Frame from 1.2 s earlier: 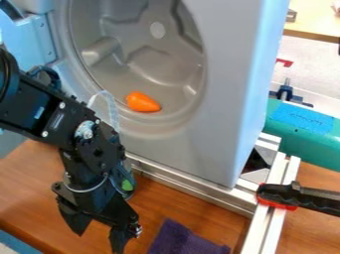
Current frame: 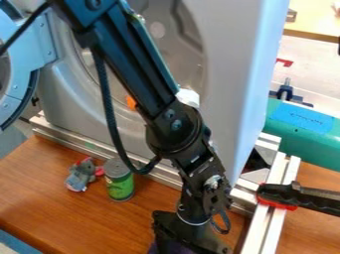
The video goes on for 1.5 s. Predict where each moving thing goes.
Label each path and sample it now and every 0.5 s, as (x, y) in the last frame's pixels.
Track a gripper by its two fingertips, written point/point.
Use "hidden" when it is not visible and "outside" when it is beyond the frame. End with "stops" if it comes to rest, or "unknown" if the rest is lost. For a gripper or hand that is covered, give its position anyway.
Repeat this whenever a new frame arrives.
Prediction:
purple cloth: (185, 246) (181, 247) (156, 248) (121, 250)
black robot gripper: (164, 252)/(205, 252) (153, 252)/(193, 252) (129, 251)/(168, 252) (92, 252)/(130, 252)

